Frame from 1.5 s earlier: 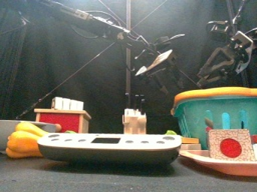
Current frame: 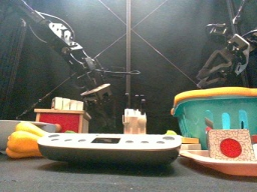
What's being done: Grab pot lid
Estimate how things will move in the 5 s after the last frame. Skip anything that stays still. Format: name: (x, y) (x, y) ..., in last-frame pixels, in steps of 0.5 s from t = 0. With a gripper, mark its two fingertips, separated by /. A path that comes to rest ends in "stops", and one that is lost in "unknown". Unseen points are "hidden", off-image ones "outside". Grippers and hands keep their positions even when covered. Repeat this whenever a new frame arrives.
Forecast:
left gripper: (107, 131)/(115, 127) (106, 136)/(114, 132) (108, 138)/(114, 134) (110, 138)/(115, 134) (112, 137)/(118, 133) (112, 138)/(118, 134) (112, 136)/(117, 132) (108, 126)/(119, 122) (113, 133)/(120, 130) (111, 137)/(118, 133) (109, 140)/(116, 136)

